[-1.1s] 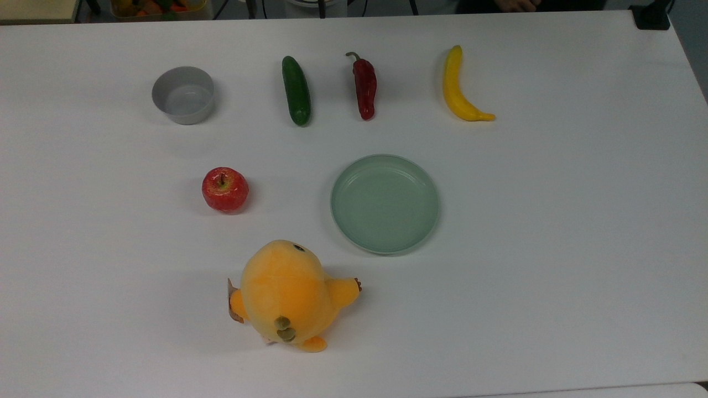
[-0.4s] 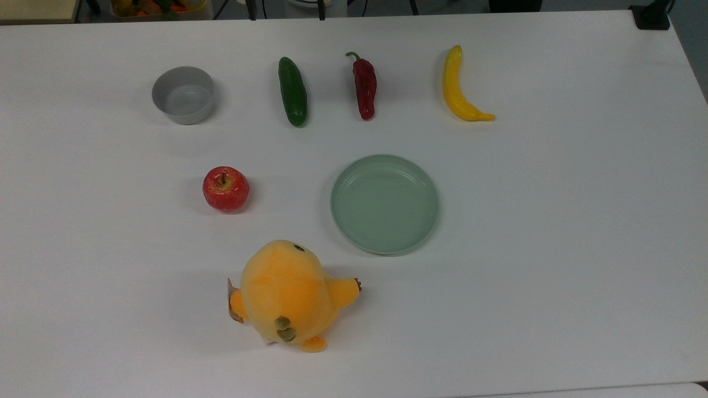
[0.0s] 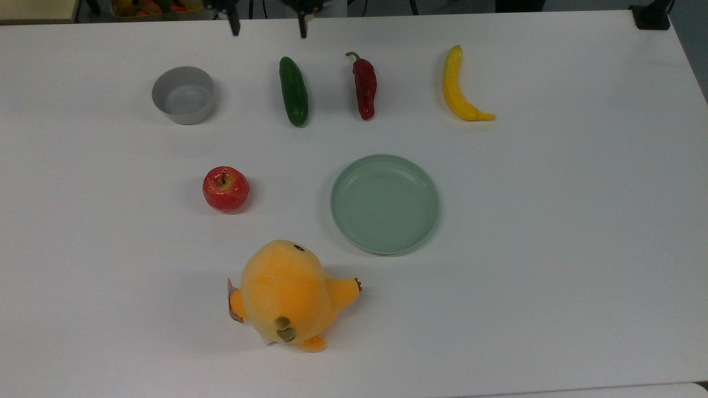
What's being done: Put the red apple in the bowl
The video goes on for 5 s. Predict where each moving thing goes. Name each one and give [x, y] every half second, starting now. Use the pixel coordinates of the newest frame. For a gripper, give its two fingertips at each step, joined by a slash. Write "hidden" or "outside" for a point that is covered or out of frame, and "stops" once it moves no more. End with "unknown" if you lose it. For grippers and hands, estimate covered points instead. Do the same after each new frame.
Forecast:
red apple: [226, 189] [226, 189] [226, 189] [226, 189] [225, 189] [222, 189] [220, 186] [208, 149] [200, 76] [209, 40] [195, 43]
gripper: [237, 34]/[299, 37] [211, 113]/[268, 119] [202, 153]/[256, 161] [196, 173]/[247, 181] [197, 183]/[246, 191] [200, 186]/[246, 193] [202, 187]/[242, 193] [185, 154]/[230, 162] [179, 60]/[229, 66] [186, 38]/[234, 40] [174, 41]/[217, 38]

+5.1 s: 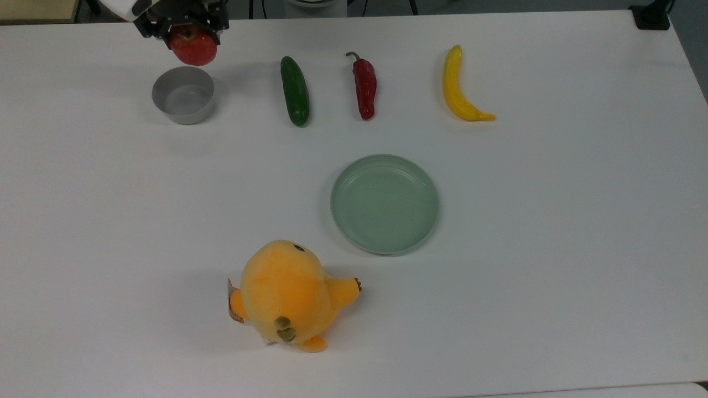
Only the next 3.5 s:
red apple: [194, 43] [182, 67] [182, 82] [185, 89] [178, 89] stops
gripper: [174, 45]/[215, 41] [163, 69]/[202, 67] [163, 83]/[202, 82] [158, 83]/[204, 81] [143, 68]/[193, 71] [162, 36]/[217, 45] [220, 3]/[281, 8] [272, 2]/[336, 1]

